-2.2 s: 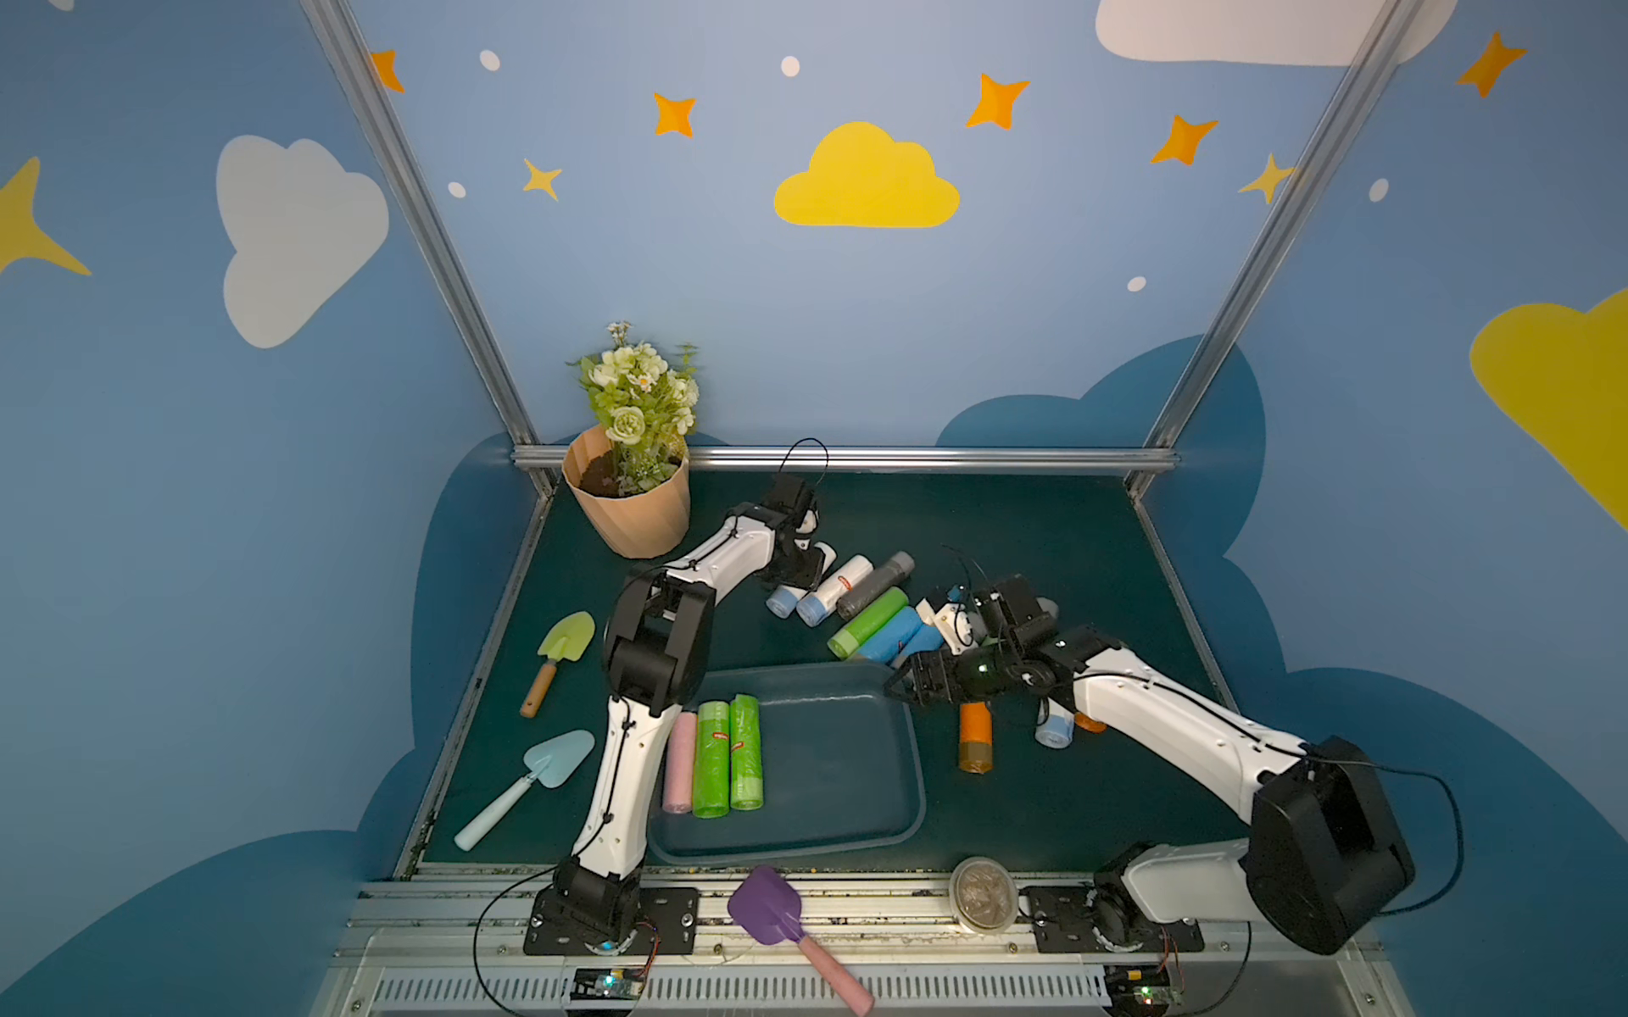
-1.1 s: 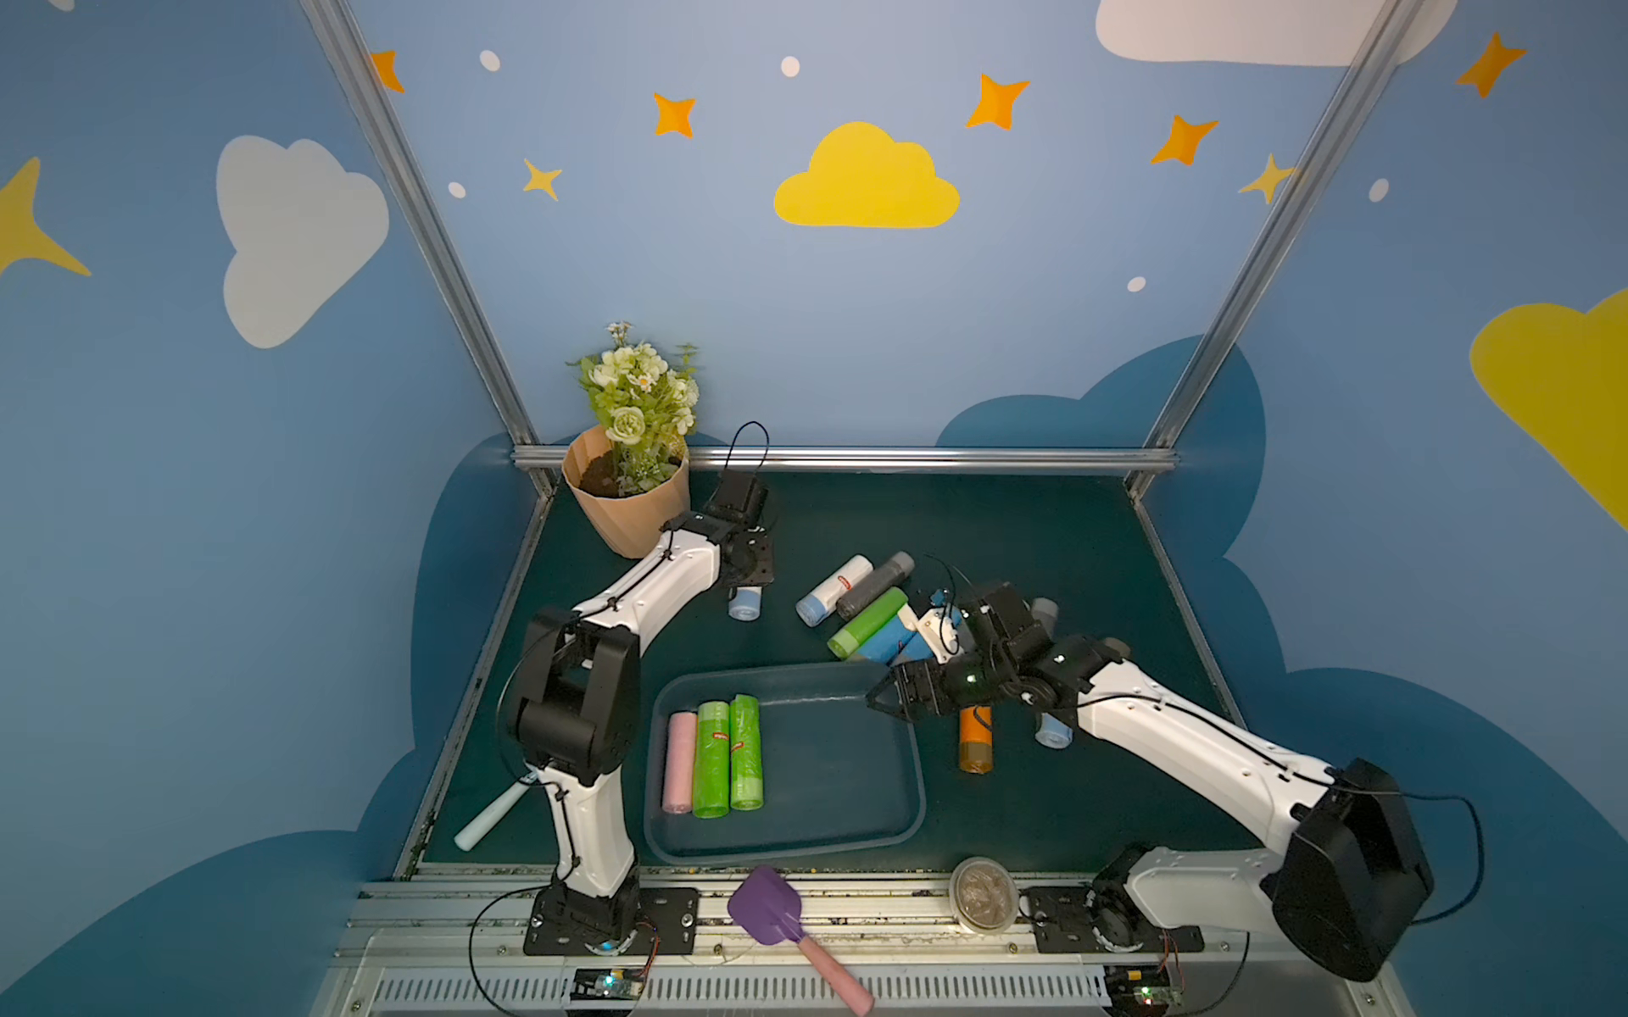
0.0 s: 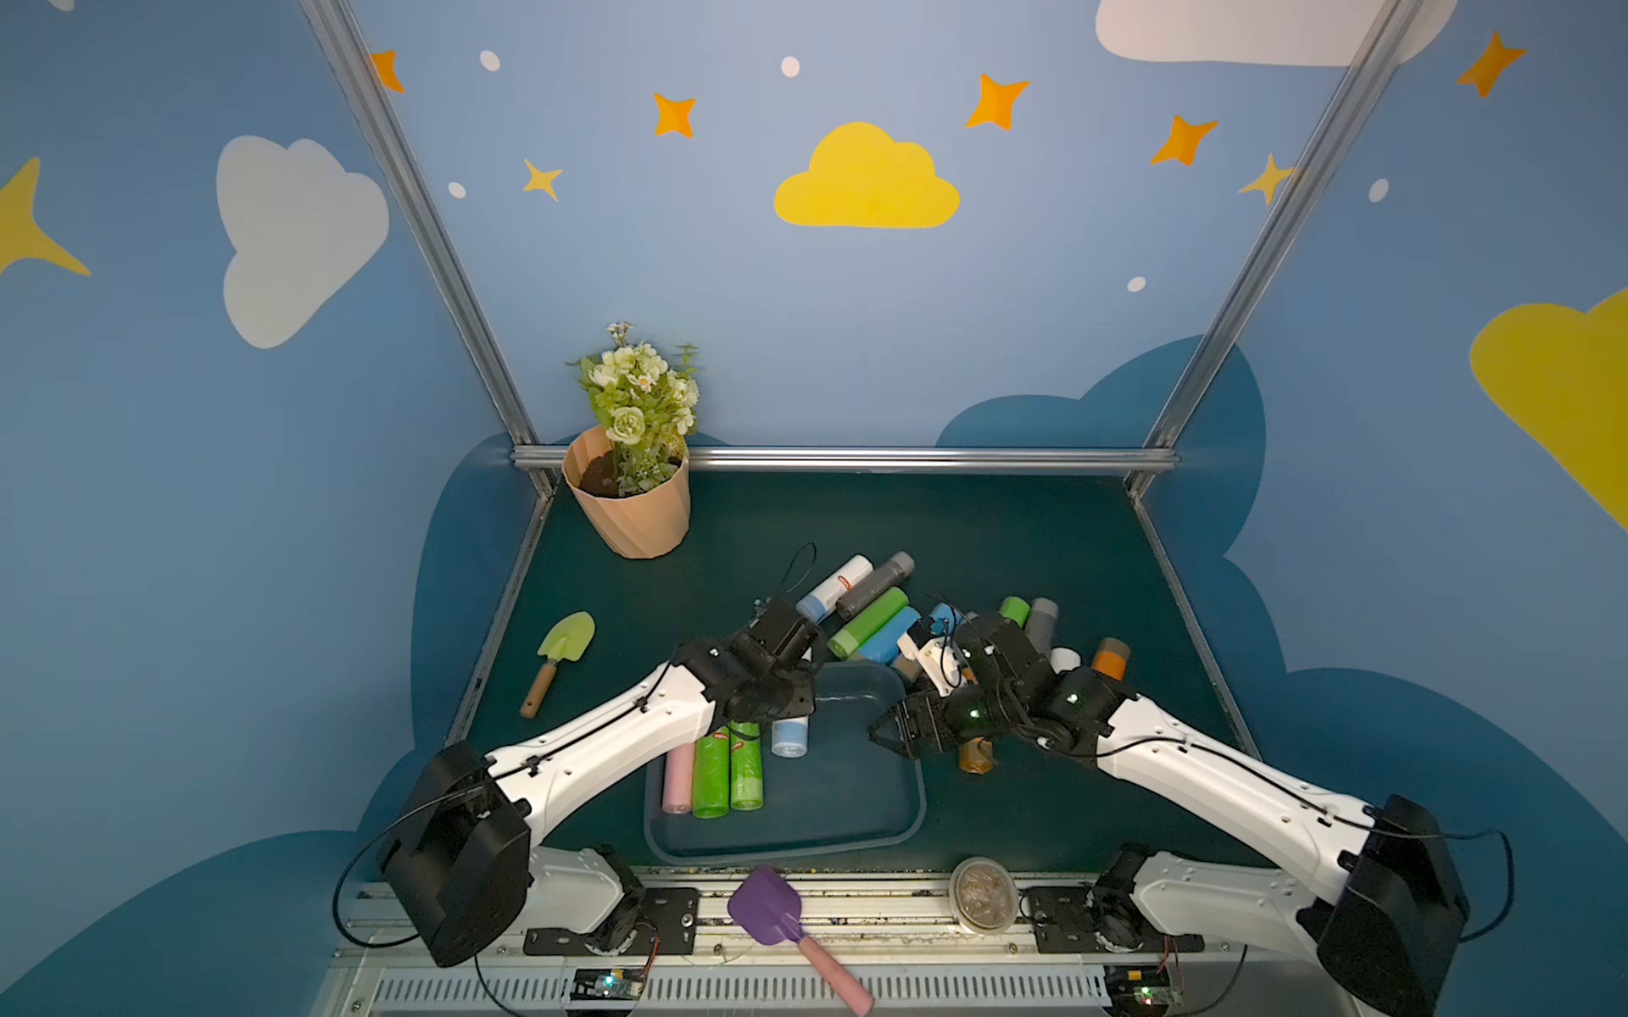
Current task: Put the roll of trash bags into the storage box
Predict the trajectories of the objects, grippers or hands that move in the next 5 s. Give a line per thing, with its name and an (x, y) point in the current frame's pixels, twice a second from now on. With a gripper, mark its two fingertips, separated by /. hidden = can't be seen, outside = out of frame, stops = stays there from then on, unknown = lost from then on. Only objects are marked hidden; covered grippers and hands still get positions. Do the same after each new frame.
white trash bag roll with blue end: (791, 702) (796, 714) (786, 737) (778, 753) stops
robot's left gripper: (785, 696)/(809, 694) (786, 710)/(810, 707) (775, 733)/(799, 730) (767, 751)/(791, 748) (767, 752)/(791, 750) (766, 751)/(791, 750) (765, 751)/(792, 749) (763, 751)/(795, 749) (762, 748)/(794, 746) (752, 741)/(787, 739) (747, 705)/(785, 704)

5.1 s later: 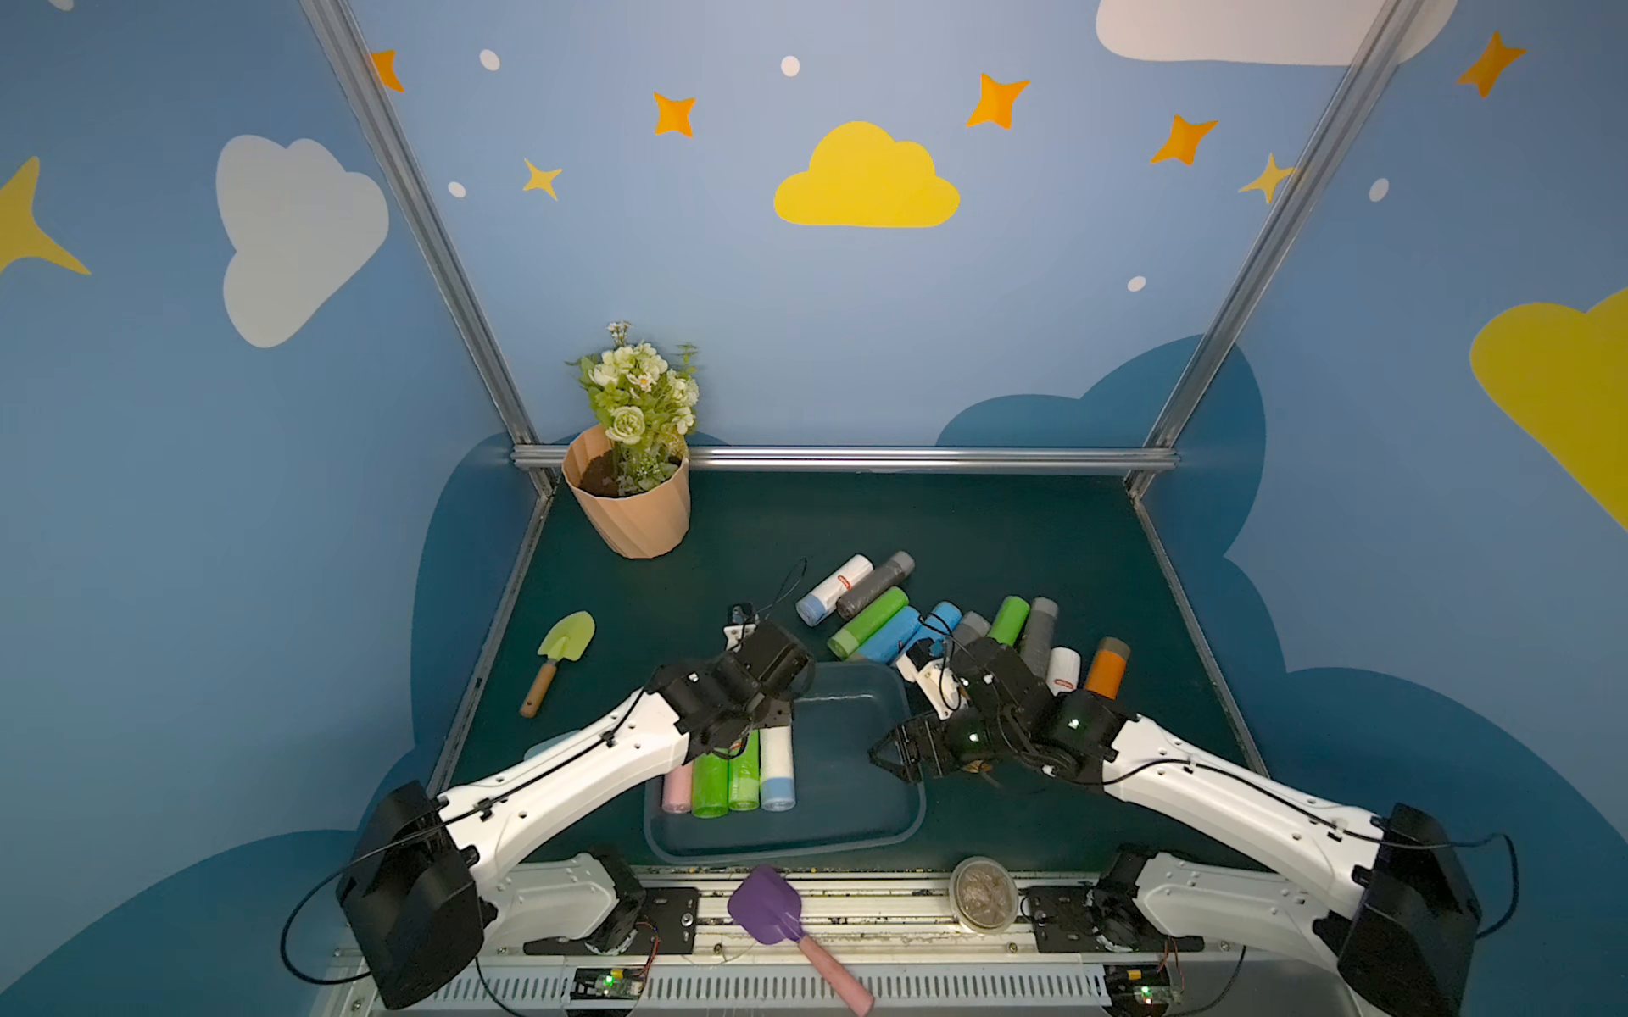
white trash bag roll with blue end: (834, 590) (834, 590) (834, 590) (834, 590) (824, 589) (799, 585) (777, 585) (766, 592) (776, 648) (789, 694) (800, 730)
robot's left gripper: (744, 692)/(784, 692) (777, 620)/(814, 631) (820, 565)/(851, 580) (829, 563)/(858, 578) (818, 569)/(845, 581) (792, 575)/(811, 582) (772, 558)/(789, 561) (761, 580)/(779, 580) (773, 636)/(792, 634) (783, 692)/(803, 690) (792, 712)/(813, 710)
robot's right gripper: (870, 755)/(912, 736) (887, 700)/(934, 693) (899, 688)/(945, 687) (896, 696)/(941, 694) (892, 699)/(936, 698) (891, 698)/(933, 697) (896, 692)/(937, 689) (904, 710)/(945, 707) (900, 718)/(940, 712) (890, 737)/(931, 726) (886, 746)/(928, 734)

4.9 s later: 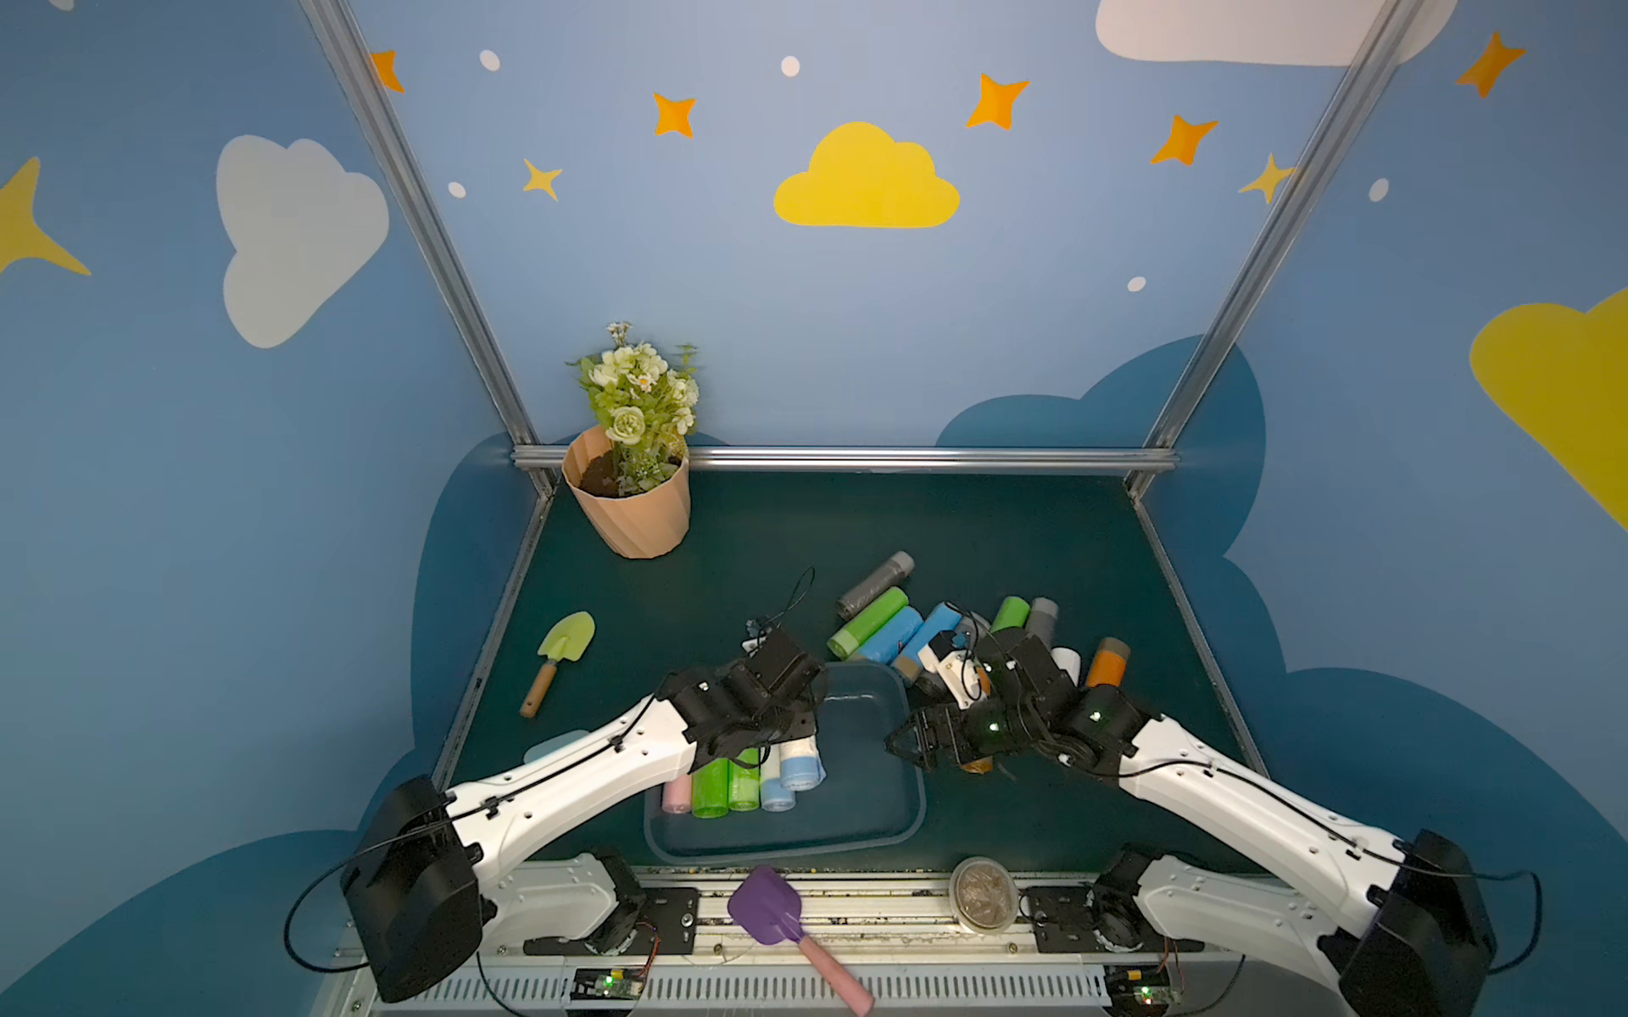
robot's left gripper: (790, 712)/(811, 710) (801, 716)/(821, 714) (806, 731)/(827, 730) stops

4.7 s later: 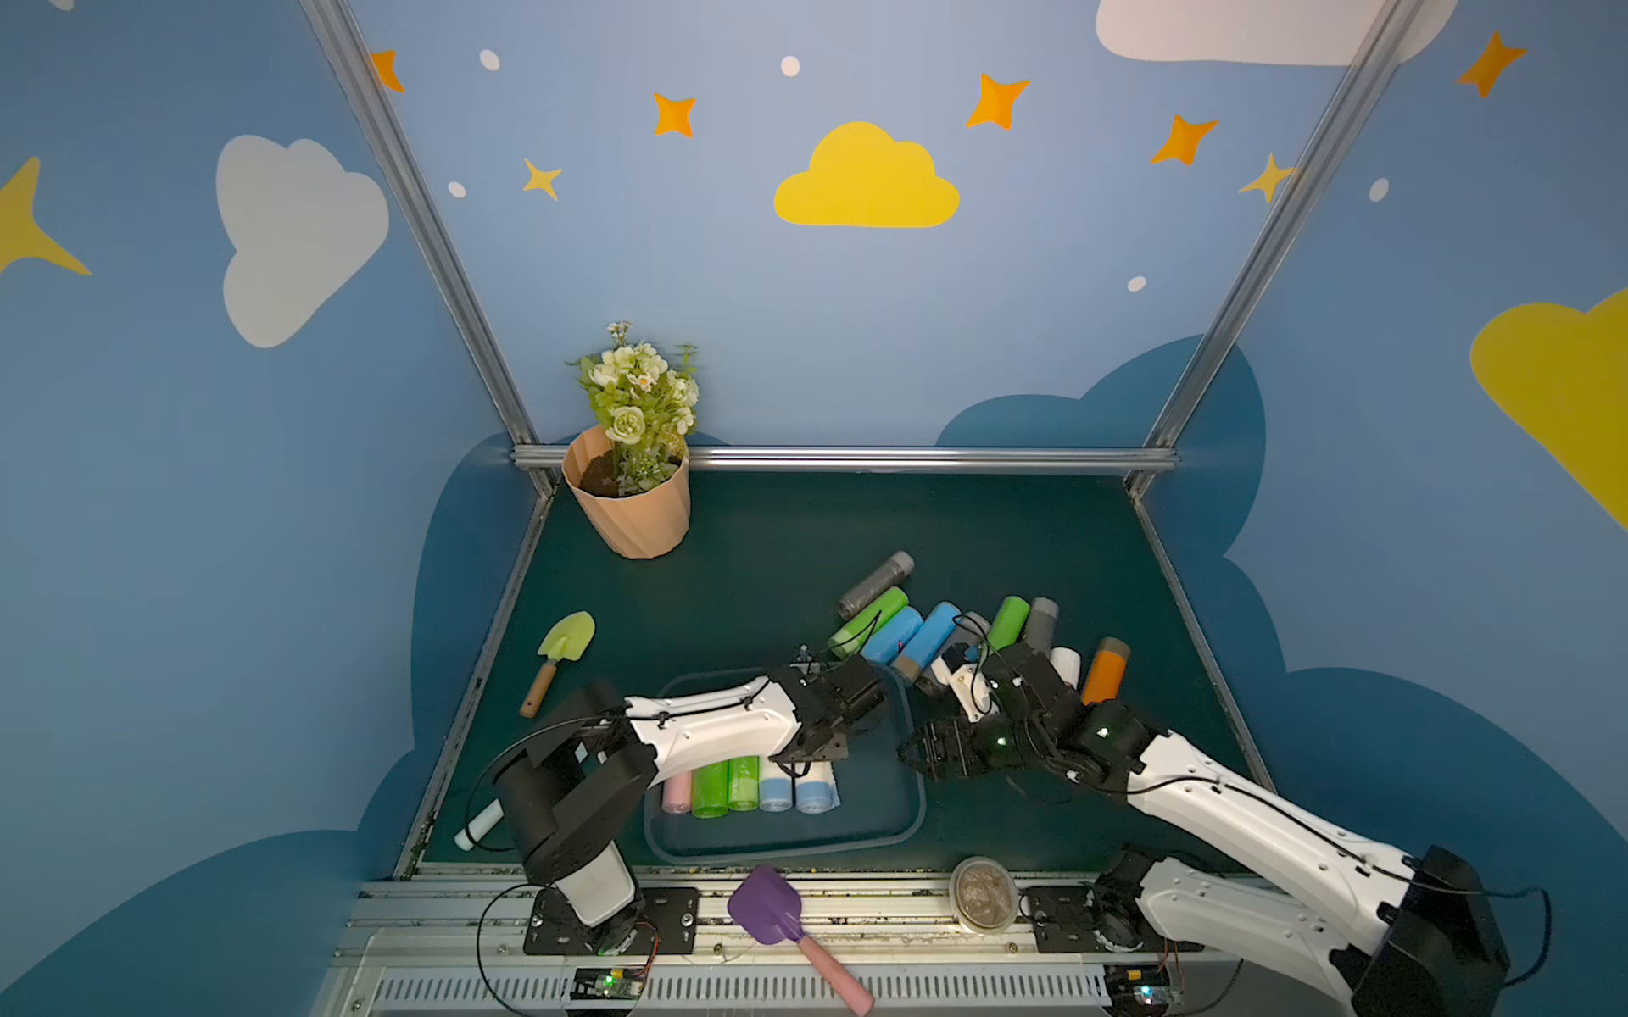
gray trash bag roll: (875, 585) (875, 585) (875, 585) (875, 585) (875, 585) (875, 585) (859, 582) (819, 576) (802, 585) (814, 629) (831, 696)
robot's left gripper: (797, 739)/(825, 740) (796, 734)/(824, 736) (797, 716)/(830, 718) (824, 613)/(860, 623) (849, 569)/(879, 586) (859, 563)/(886, 578) (856, 568)/(881, 580) (804, 569)/(822, 574) (787, 557)/(805, 560) (802, 614)/(822, 616) (834, 692)/(856, 691)
robot's right gripper: (899, 753)/(943, 743) (899, 755)/(944, 745) (902, 748)/(946, 738) (916, 699)/(963, 700) (949, 671)/(996, 681) (956, 668)/(1000, 680) (958, 667)/(1002, 680) (953, 670)/(995, 682) (956, 671)/(997, 680) (947, 698)/(991, 699) (938, 725)/(982, 721)

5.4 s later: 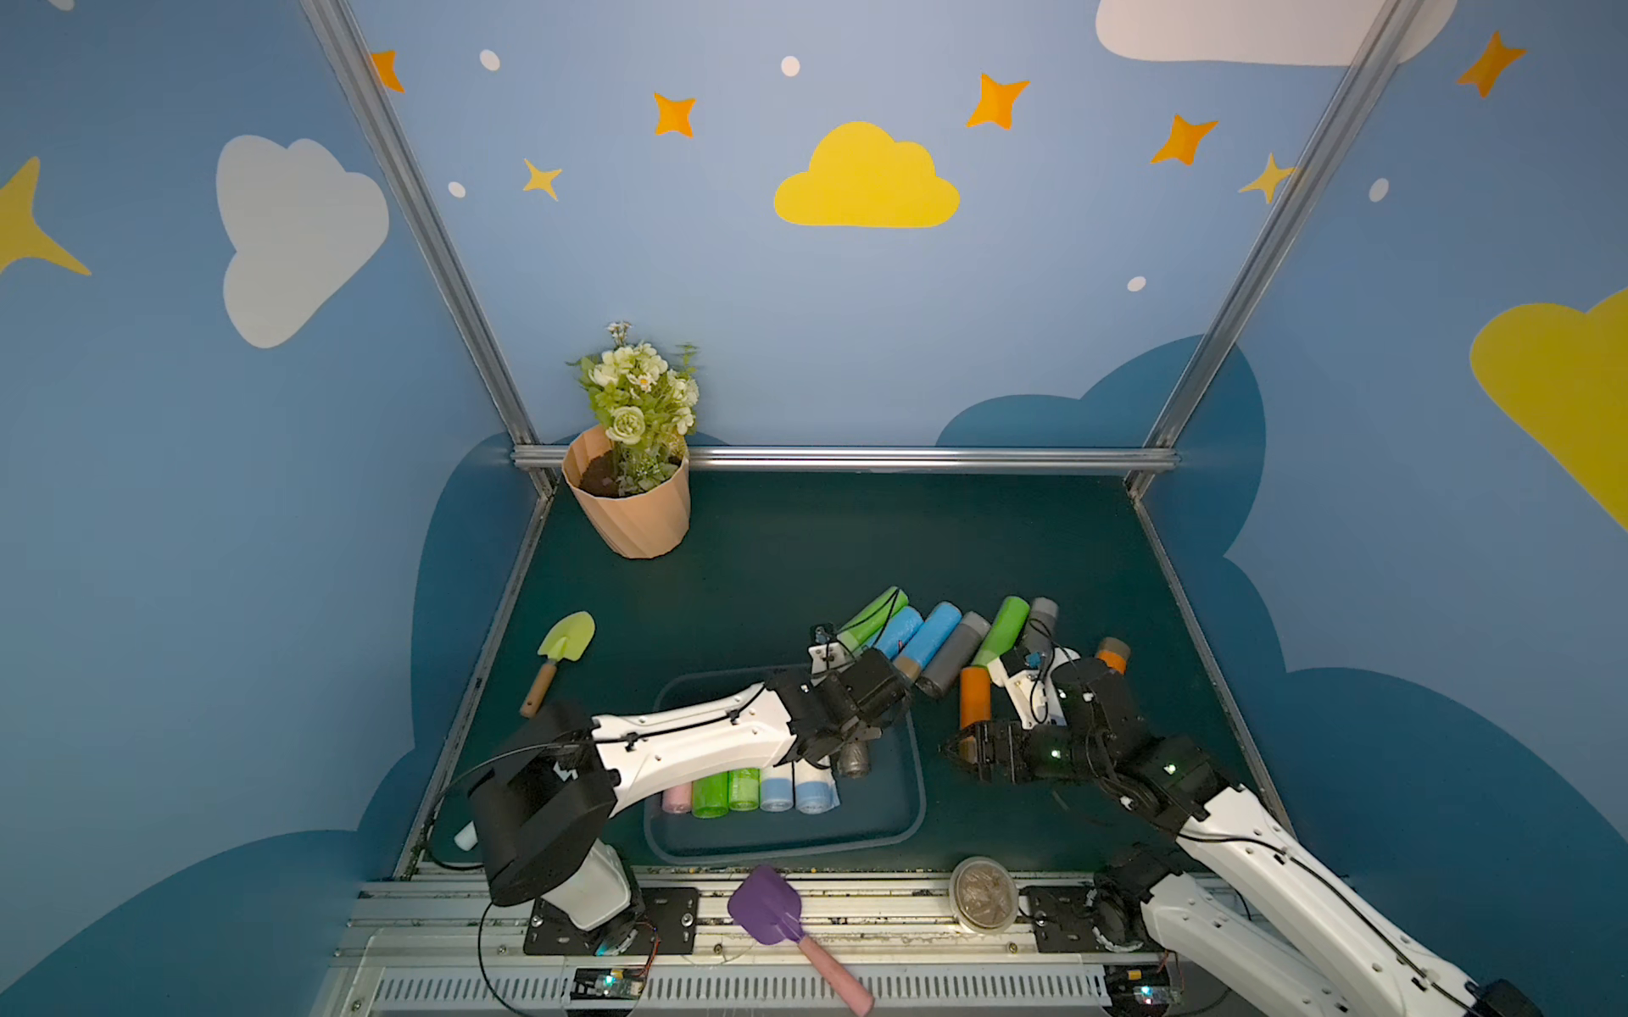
robot's left gripper: (840, 711)/(862, 710) (836, 726)/(857, 725) (832, 732)/(854, 731) (830, 734)/(853, 734) (830, 738)/(853, 738) (829, 738)/(853, 738) (828, 737)/(854, 737) (826, 734)/(853, 733) (825, 728)/(852, 728) (820, 713)/(848, 714) (806, 681)/(835, 682)

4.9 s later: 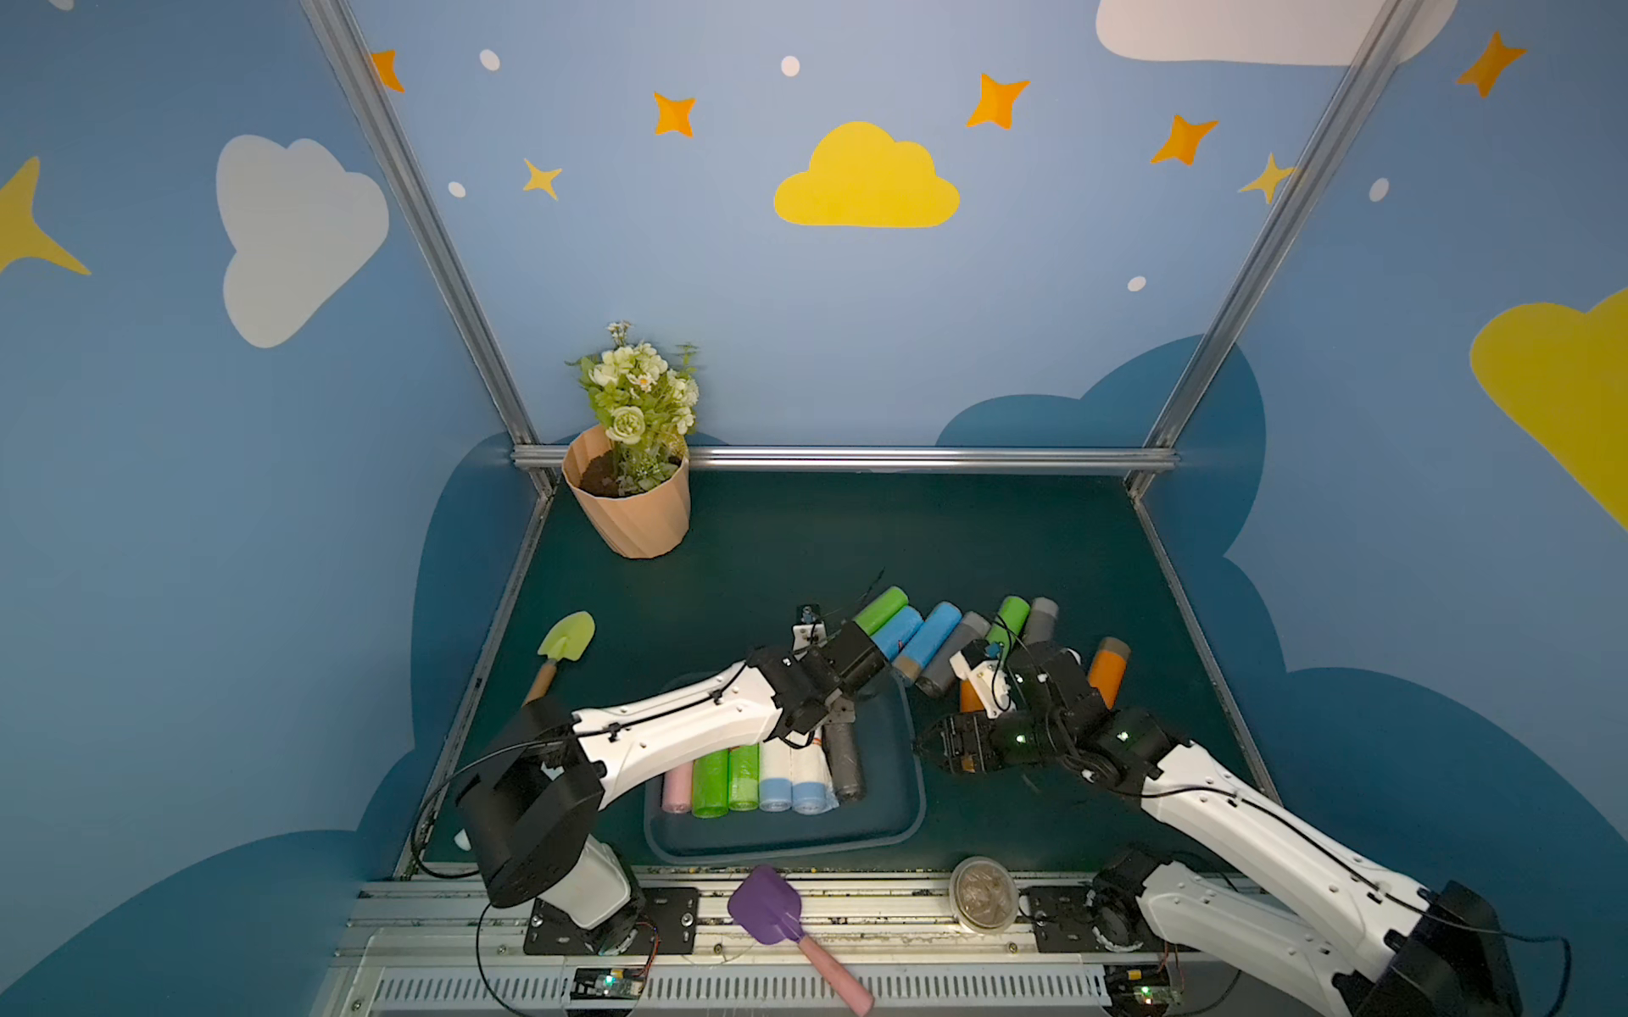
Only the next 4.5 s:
green trash bag roll: (867, 623) (867, 623) (867, 623) (867, 622) (863, 616) (839, 608) (815, 599) (795, 602) (786, 651) (847, 702)
robot's left gripper: (807, 692)/(836, 693) (809, 648)/(839, 651) (836, 603)/(869, 614) (845, 602)/(875, 617) (853, 597)/(880, 611) (843, 597)/(864, 606) (808, 585)/(826, 590) (781, 586)/(801, 588) (780, 642)/(801, 640) (843, 692)/(864, 689)
robot's right gripper: (913, 745)/(954, 736) (907, 723)/(950, 715) (928, 696)/(972, 697) (934, 692)/(977, 694) (932, 694)/(974, 698) (929, 694)/(970, 698) (926, 690)/(966, 695) (937, 703)/(975, 703) (935, 726)/(974, 722) (942, 746)/(982, 739)

